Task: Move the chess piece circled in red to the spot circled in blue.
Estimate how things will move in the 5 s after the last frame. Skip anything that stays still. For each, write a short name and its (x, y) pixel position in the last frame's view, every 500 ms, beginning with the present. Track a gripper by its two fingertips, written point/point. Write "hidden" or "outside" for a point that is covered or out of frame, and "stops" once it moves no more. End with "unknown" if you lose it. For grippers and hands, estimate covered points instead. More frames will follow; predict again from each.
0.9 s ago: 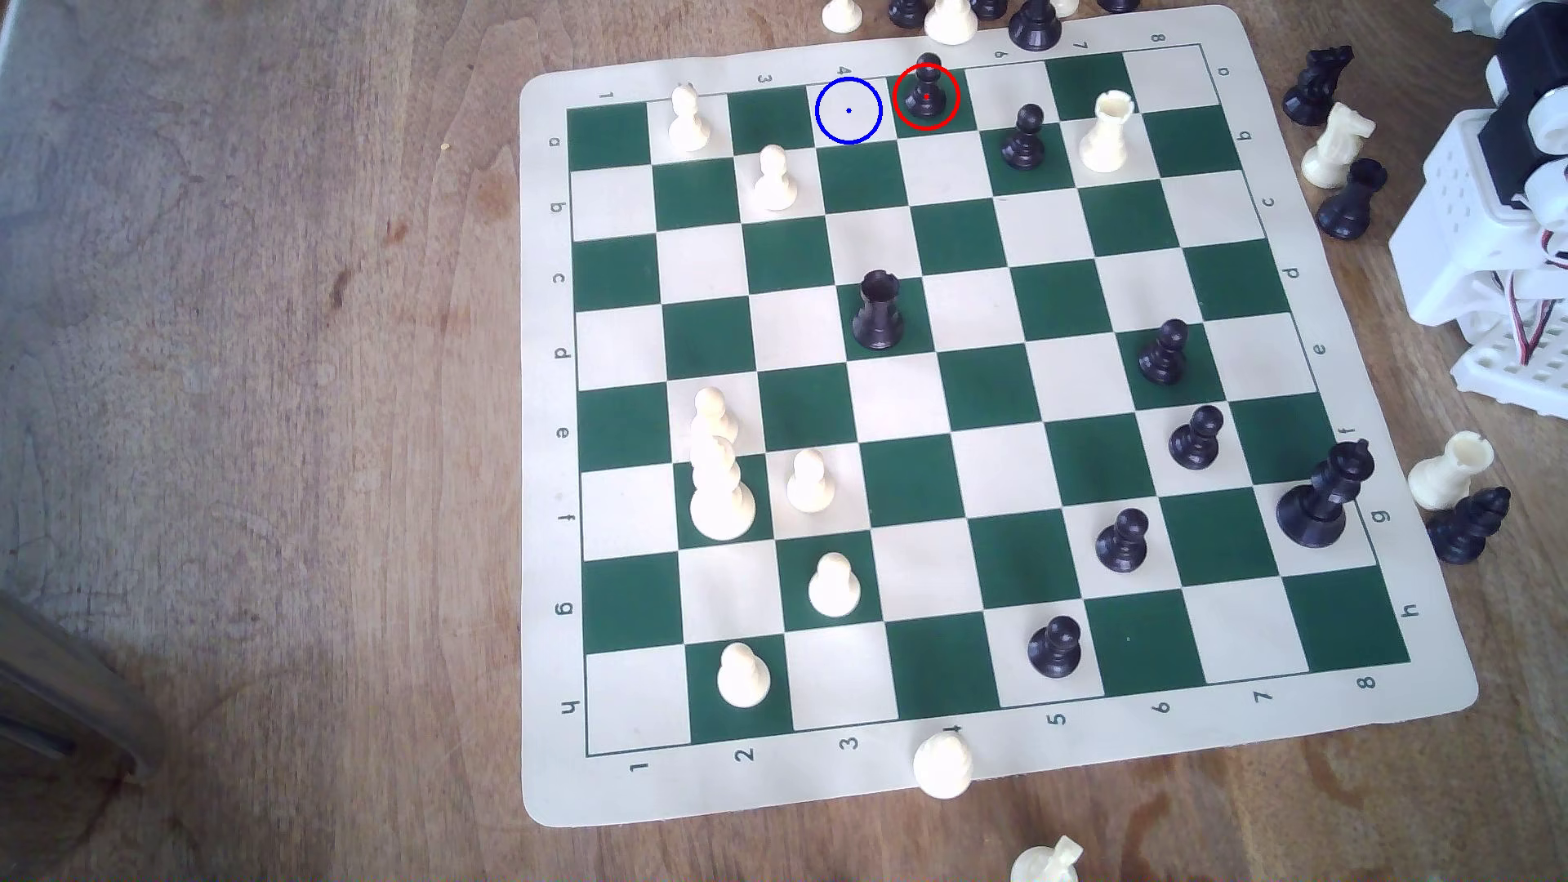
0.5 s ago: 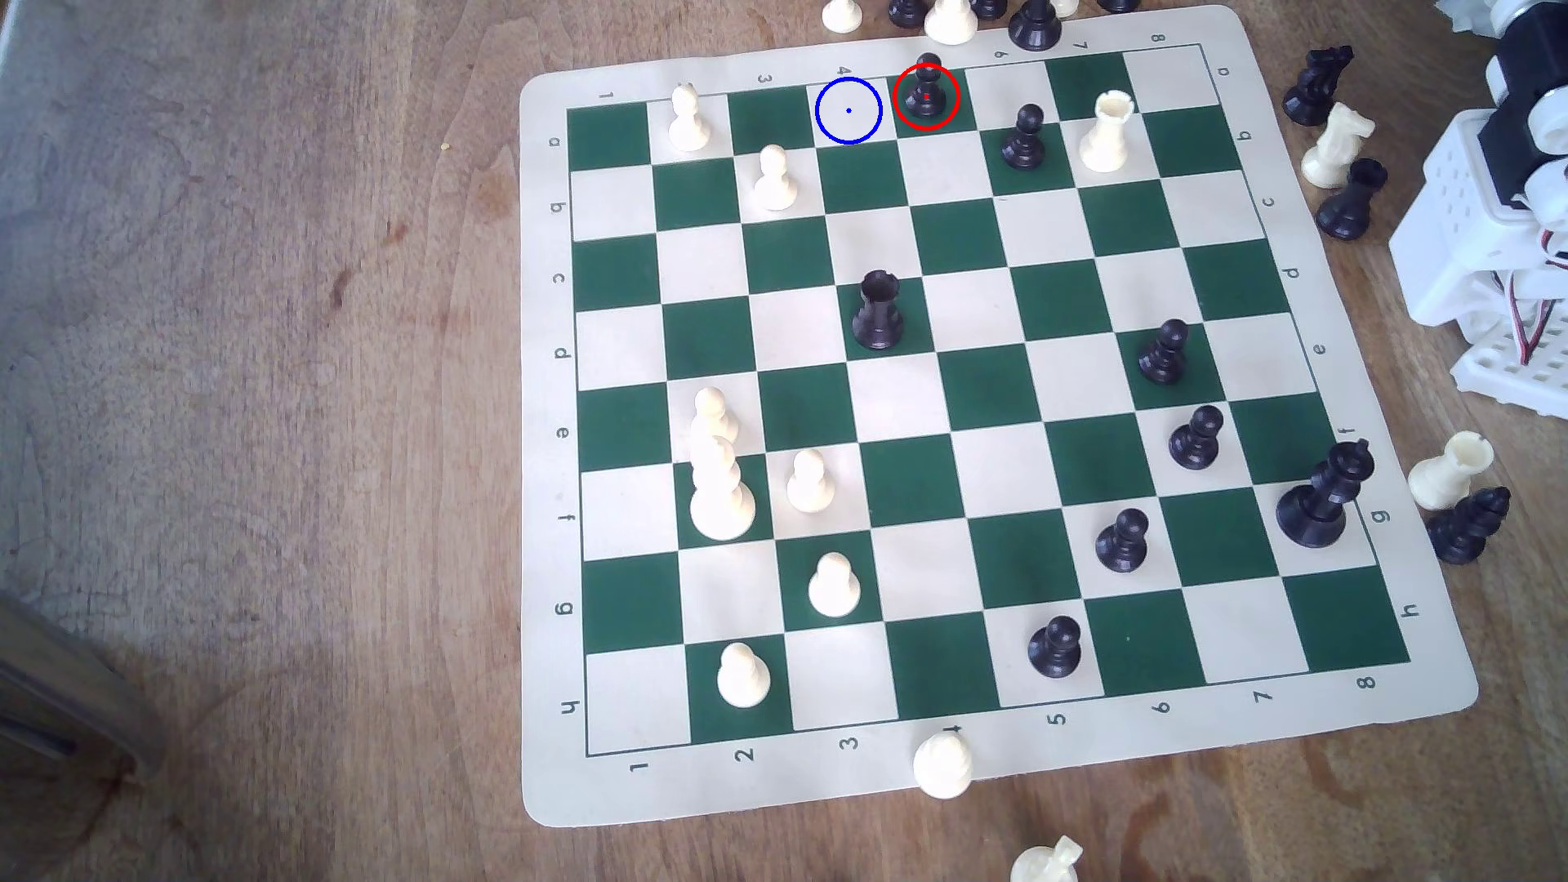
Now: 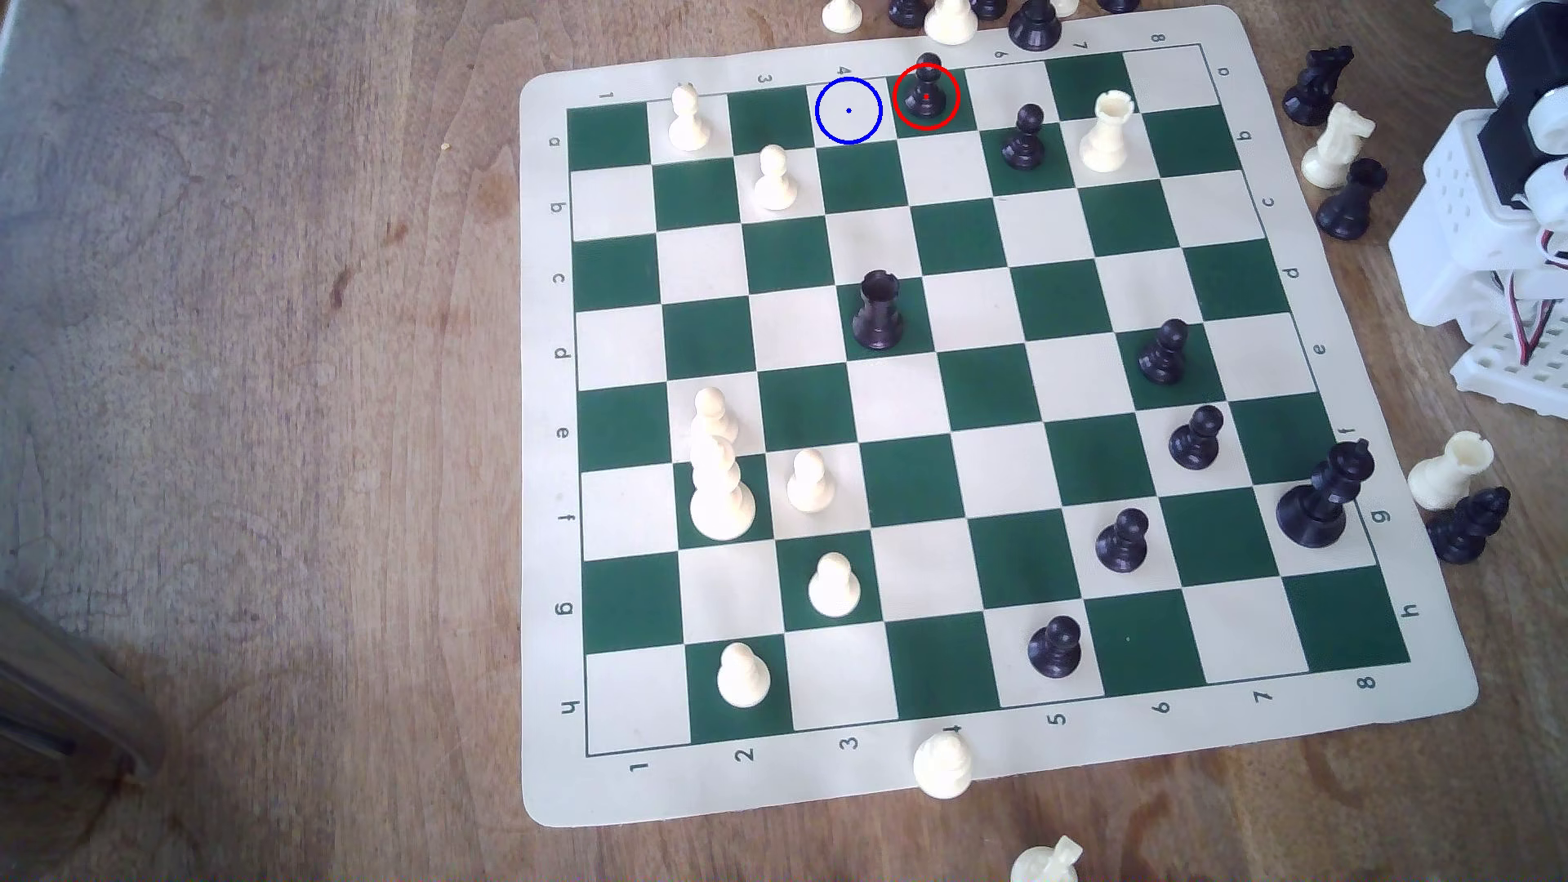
black pawn: (926, 91) (926, 91) (926, 91) (926, 91) (926, 91) (926, 91) (926, 91) (923, 85) (908, 59) (893, 33) (874, 28)
gripper: outside outside (1047, 76)/(1047, 74) (944, 44)/(946, 35) (907, 51)/(916, 24) (907, 79)/(915, 55) (912, 93)/(919, 70) (913, 96)/(920, 73) (918, 101)/(921, 89) (928, 92)/(932, 81) (843, 20)/(847, 8)

